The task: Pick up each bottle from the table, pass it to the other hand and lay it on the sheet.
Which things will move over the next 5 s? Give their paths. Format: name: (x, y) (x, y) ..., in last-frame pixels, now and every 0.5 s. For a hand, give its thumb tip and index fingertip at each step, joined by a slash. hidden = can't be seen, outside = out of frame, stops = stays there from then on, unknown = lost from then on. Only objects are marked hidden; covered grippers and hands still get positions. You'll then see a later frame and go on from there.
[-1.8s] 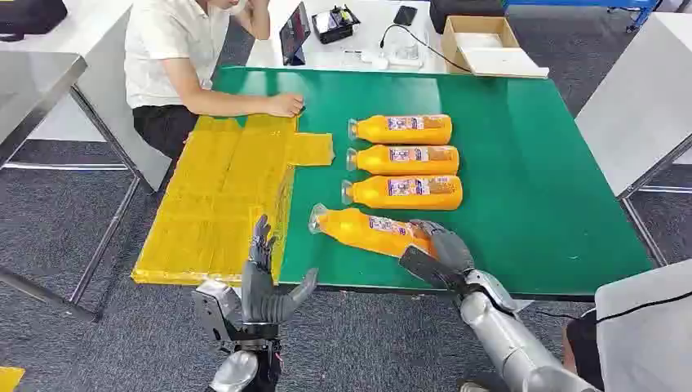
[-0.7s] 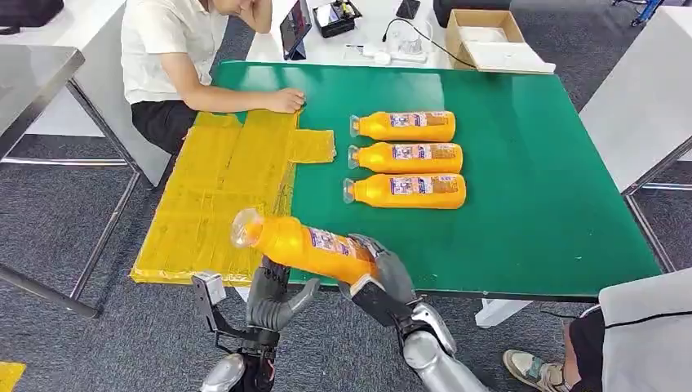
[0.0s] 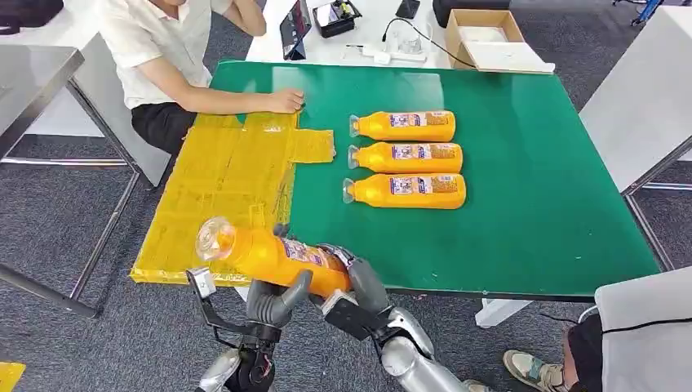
orange detergent bottle: (279, 260) (267, 263) (244, 252) (250, 239) (246, 233) (239, 228) (232, 223) (226, 218) (229, 214) (241, 156) (250, 115)
orange detergent bottle: (407, 192) (407, 192) (407, 192) (413, 197) (413, 228) (413, 235) stops
left robot hand: (307, 272)/(284, 225) (297, 267)/(283, 235) (282, 254)/(261, 230) (261, 256)/(247, 219) (252, 250)/(239, 214) (255, 246)/(245, 204) (259, 243)/(253, 192) (260, 239)/(248, 181) (243, 225)/(190, 169) (234, 230)/(150, 171) (241, 240)/(156, 179)
right robot hand: (317, 299)/(321, 246) (307, 300)/(313, 248) (303, 341)/(313, 269) (320, 340)/(326, 270) (334, 335)/(337, 263) (336, 328)/(337, 259) (336, 319)/(335, 256) (340, 310)/(343, 251) (365, 298)/(385, 238) (402, 279)/(434, 219) (419, 264)/(449, 207)
human hand on the left: (297, 94)/(303, 103) (296, 94)/(303, 103) (322, 114)/(331, 125) (380, 167)/(385, 185) (388, 203)/(392, 219) (351, 172)/(356, 185) (306, 126)/(312, 136) (265, 100)/(272, 110) (239, 159)/(247, 173) (244, 140)/(238, 157) (276, 133)/(270, 146)
middle human hand: outside (221, 7)/(217, 0) (258, 3)/(261, 0) (279, 9)/(284, 0) (287, 14)/(292, 0) (289, 18)/(291, 2) (290, 21)/(289, 4) (291, 23)/(287, 5) (291, 16)/(285, 3) (289, 10)/(284, 0) (288, 12)/(278, 3)
human hand on the right: outside outside (670, 173)/(645, 203) (597, 133)/(575, 146) (542, 137)/(521, 145) (579, 126)/(558, 132) (637, 107)/(616, 112) (684, 87)/(663, 89) (686, 60)/(669, 53) (683, 53)/(661, 33) (664, 81)/(642, 60)

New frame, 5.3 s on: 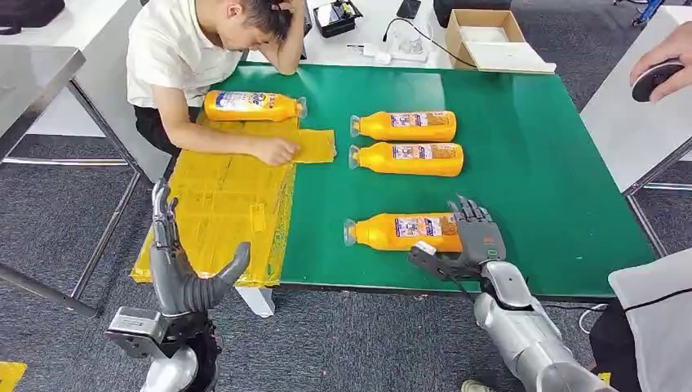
orange detergent bottle: (411, 233) (408, 230) (392, 230) (373, 224) (320, 235) (286, 239) (275, 239) (265, 238) (251, 226) (242, 208) (234, 207)
left robot hand: (245, 244)/(163, 181) (261, 244)/(186, 175) (272, 246)/(214, 179) (286, 268)/(252, 206) (304, 280)/(269, 224) (305, 277)/(270, 225) (299, 269)/(275, 221) (292, 259)/(270, 217) (279, 247)/(245, 211) (255, 232)/(230, 190) (245, 226)/(236, 187)
right robot hand: (424, 258)/(452, 201) (425, 255)/(447, 208) (418, 263)/(430, 218) (393, 264)/(409, 217) (344, 276)/(358, 226) (314, 282)/(325, 229) (305, 284)/(314, 229) (301, 295)/(306, 233) (295, 318)/(295, 239) (325, 313)/(322, 237) (332, 306)/(324, 235)
middle human hand: (288, 14)/(272, 5) (280, 24)/(258, 11) (282, 25)/(259, 11) (284, 15)/(274, 2) (287, 8)/(284, 0) stops
human hand on the right: (652, 99)/(631, 80) (672, 86)/(644, 81) outside outside outside outside outside outside outside (625, 145)/(598, 157) (596, 155)/(571, 166)

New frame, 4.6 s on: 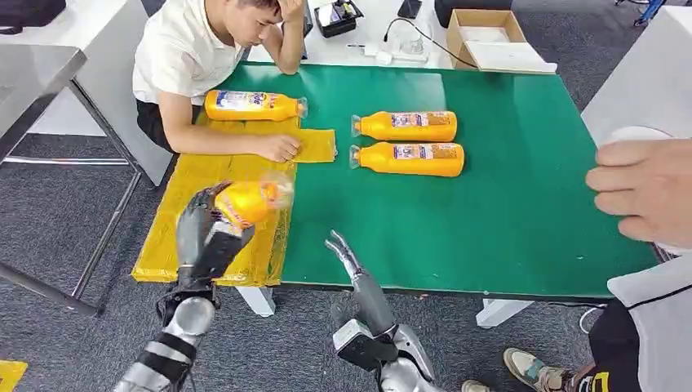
orange detergent bottle: (240, 204) (232, 208) (235, 212) (240, 215) (245, 218) (245, 218) (245, 218) (250, 184) (255, 139) stops
orange detergent bottle: (408, 159) (408, 159) (408, 159) (408, 159) (409, 160) (413, 204) (412, 228) (410, 226) (406, 222) (403, 214) (385, 210)
left robot hand: (250, 228)/(227, 185) (243, 225)/(238, 187) (246, 220)/(237, 176) (251, 214)/(233, 162) (254, 207)/(224, 147) (236, 217)/(176, 159) (243, 234)/(177, 173) (256, 234)/(194, 170) (269, 232)/(213, 165) (281, 232)/(232, 166) (286, 239)/(243, 173)
right robot hand: (333, 311)/(330, 236) (331, 305)/(323, 235) (334, 305)/(328, 236) (339, 306)/(336, 237) (346, 304)/(350, 236) (412, 274)/(441, 206) (443, 259)/(474, 199) (435, 253)/(458, 201) (424, 246)/(441, 202) (424, 241)/(437, 204) (412, 253)/(419, 212)
human hand on the left: (296, 142)/(296, 153) (295, 142)/(295, 153) (312, 139)/(314, 152) (333, 136)/(336, 152) (355, 136)/(360, 154) (367, 184)/(368, 200) (334, 198)/(332, 220) (299, 167)/(291, 189) (279, 143)/(268, 158) (279, 185)/(274, 196) (290, 181)/(283, 193)
human hand on the right: (625, 145)/(598, 157) (589, 158)/(565, 169) outside outside outside (666, 39)/(647, 22) (642, 71)/(611, 55) (626, 99)/(598, 82) (611, 119)/(591, 100) (627, 115)/(606, 100) (685, 80)/(673, 65)

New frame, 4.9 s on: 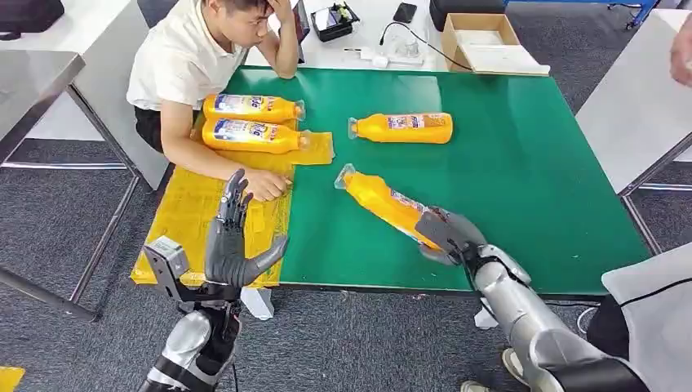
orange detergent bottle: (396, 208) (343, 221) (291, 233) (267, 239) (260, 242) (249, 237) (228, 221) (199, 207) (196, 211) (206, 215) (219, 212)
orange detergent bottle: (404, 127) (404, 127) (404, 127) (404, 127) (404, 127) (404, 127) (405, 127) (407, 128) (408, 131) (410, 149) (401, 218)
left robot hand: (284, 237)/(241, 170) (291, 248)/(251, 187) (298, 259)/(261, 204) (298, 262)/(266, 207) (294, 259)/(271, 209) (285, 252)/(260, 215) (259, 238)/(225, 204) (212, 224)/(198, 182) (210, 226)/(203, 186) (221, 231)/(217, 191) (233, 232)/(231, 183)
right robot hand: (422, 250)/(429, 210) (373, 267)/(380, 220) (323, 284)/(331, 229) (301, 291)/(309, 233) (295, 293)/(302, 233) (293, 296)/(309, 227) (307, 299)/(347, 218) (331, 296)/(391, 218) (323, 298)/(374, 218) (317, 300)/(364, 220) (322, 301)/(359, 222)
human hand on the left: (290, 182)/(283, 194) (291, 180)/(284, 192) (292, 177)/(285, 190) (291, 177)/(285, 189) (308, 148)/(308, 156) (346, 110)/(355, 110) (363, 116)/(378, 113) (362, 120)/(383, 114) (366, 124)/(386, 119) (367, 144)/(387, 138) (355, 203)/(370, 206)
middle human hand: (274, 10)/(266, 0) (279, 13)/(268, 4) (284, 16)/(271, 8) (290, 18)/(281, 7) (294, 18)/(293, 3) (298, 19)/(297, 3) (300, 20)/(296, 4) (301, 22)/(292, 4) (301, 20)/(294, 3) (301, 15)/(300, 1) (303, 16)/(306, 1)
human hand on the right: (685, 80)/(673, 65) outside outside outside outside outside outside (580, 130)/(556, 140) (590, 127)/(566, 137) (634, 106)/(610, 117) (667, 85)/(647, 94)

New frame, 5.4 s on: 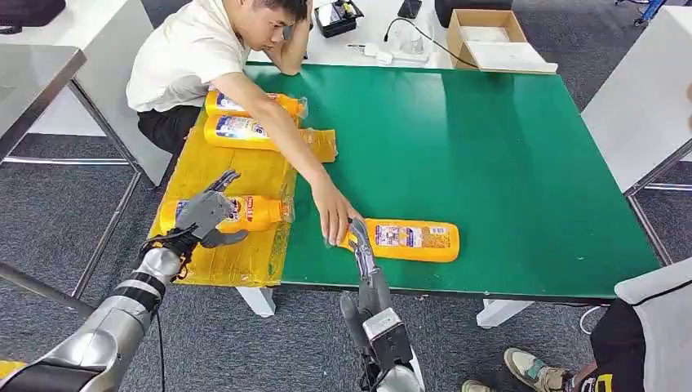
orange detergent bottle: (224, 214) (224, 214) (227, 201) (234, 177) (238, 165) stops
orange detergent bottle: (394, 239) (394, 239) (394, 239) (394, 239) (391, 239) (387, 238) (382, 236) (383, 232) (374, 232) (364, 231) (325, 253)
left robot hand: (247, 233)/(237, 172) (247, 233)/(233, 171) (220, 218)/(176, 173) (205, 217)/(147, 178) (213, 219)/(157, 178) (227, 217)/(173, 173) (240, 214)/(189, 168) (250, 212)/(200, 166) (254, 214)/(205, 168) (277, 274)/(249, 205) (293, 291)/(262, 223)
right robot hand: (345, 295)/(354, 221) (356, 304)/(354, 221) (388, 287)/(408, 220) (414, 275)/(448, 215) (419, 269)/(450, 210) (414, 263)/(438, 209) (409, 257)/(425, 207) (409, 253)/(419, 214) (404, 264)/(415, 219) (382, 277)/(401, 230) (346, 298)/(364, 247)
human hand on the left: (359, 220)/(344, 239) (311, 181)/(303, 195) (240, 184)/(251, 187) (211, 157)/(218, 168) (205, 142)/(203, 160) (191, 154)/(187, 169) (176, 165)/(172, 177) (157, 168)/(151, 175) (145, 167)/(142, 175) (147, 162)/(144, 170) (143, 159)/(139, 166)
middle human hand: (303, 15)/(306, 1) (295, 10)/(294, 0) (273, 6)/(271, 0) outside outside outside outside outside outside outside outside
human hand on the right: (690, 87)/(689, 95) outside outside (685, 93)/(650, 74) (677, 102)/(644, 82) (662, 116)/(633, 96) (648, 130)/(623, 110) (636, 136)/(610, 121) (684, 109)/(671, 92) outside outside

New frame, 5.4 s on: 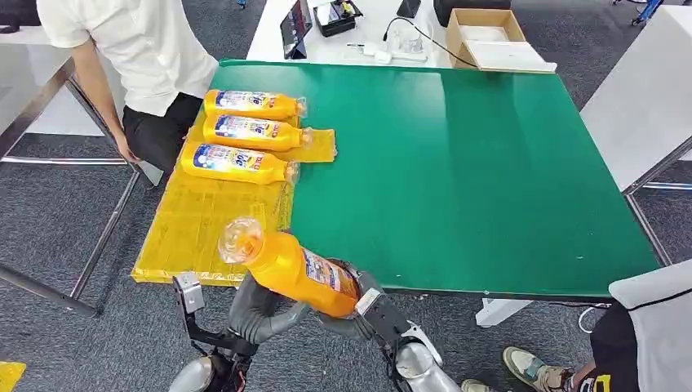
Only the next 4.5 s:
orange detergent bottle: (293, 271) (281, 274) (279, 276) (254, 263) (212, 242) (218, 229) (236, 219) stops
left robot hand: (306, 304)/(272, 238) (307, 296)/(288, 223) (307, 297)/(291, 242) (286, 279)/(252, 237) (244, 258)/(208, 212) (240, 245)/(219, 201) (247, 235)/(244, 194) (261, 244)/(259, 189) (279, 242)/(264, 183) (268, 220)/(224, 167)
right robot hand: (318, 315)/(334, 261) (310, 319)/(323, 264) (306, 323)/(312, 255) (333, 319)/(346, 259) (351, 341)/(370, 273) (341, 337)/(353, 272) (325, 326)/(328, 266) (312, 333)/(329, 258) (317, 327)/(340, 252) (339, 305)/(381, 235)
human hand on the left: (140, 156)/(135, 164) (138, 152)/(134, 159) (138, 152)/(135, 160) (148, 162)/(144, 170) (156, 165)/(152, 173) (153, 166)/(150, 175) (149, 168)/(146, 177) (147, 164)/(141, 173) (185, 117)/(178, 126) (253, 36)/(257, 48)
human hand on the right: outside outside outside outside (688, 155)/(669, 164) (649, 148)/(628, 157) (600, 140)/(577, 149) (671, 120)/(650, 128) outside outside

